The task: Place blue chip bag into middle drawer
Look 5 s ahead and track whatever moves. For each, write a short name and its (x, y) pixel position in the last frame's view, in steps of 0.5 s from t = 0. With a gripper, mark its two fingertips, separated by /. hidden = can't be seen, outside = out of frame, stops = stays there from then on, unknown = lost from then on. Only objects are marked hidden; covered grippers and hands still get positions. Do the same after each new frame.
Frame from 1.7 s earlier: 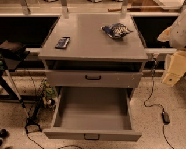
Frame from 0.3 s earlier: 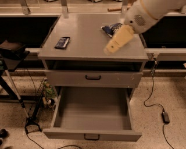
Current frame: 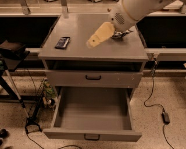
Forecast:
blue chip bag: (117, 31) (117, 31) (117, 31) (117, 31) (117, 31) (117, 31) (117, 31) (116, 31) (115, 31) (113, 32) (113, 29)
robot gripper: (88, 46)/(110, 13) (86, 42)/(110, 13) (83, 38)/(108, 13) (81, 34)/(105, 13) (79, 30)/(102, 14) (87, 30)/(108, 15) (97, 31)/(116, 18) (104, 32)/(120, 21) (106, 34)/(119, 23) (107, 35)/(118, 26) (109, 33)/(118, 24)

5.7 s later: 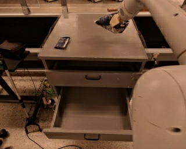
blue chip bag: (112, 23) (110, 20) (107, 20) (103, 34) (99, 55) (100, 79) (94, 93) (90, 101) (92, 107) (99, 112) (106, 117)
robot gripper: (112, 26)/(118, 20) (111, 24)/(118, 18) (108, 25)/(116, 18) (104, 39)/(112, 32) (101, 59)/(108, 53) (101, 81)/(108, 76) (96, 94)/(103, 89) (91, 102)/(98, 96) (93, 108)/(101, 102) (99, 112)/(108, 108) (106, 117)/(115, 114)

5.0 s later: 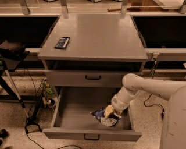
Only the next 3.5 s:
blue chip bag: (106, 117) (99, 107) (97, 108) (99, 114) (101, 120) stops
robot gripper: (106, 117)/(115, 114) (98, 107)/(107, 106) (94, 102)/(107, 104) (92, 101)/(112, 106) (91, 100)/(116, 107) (97, 99)/(122, 106) (109, 98)/(139, 106) (120, 97)/(153, 105)

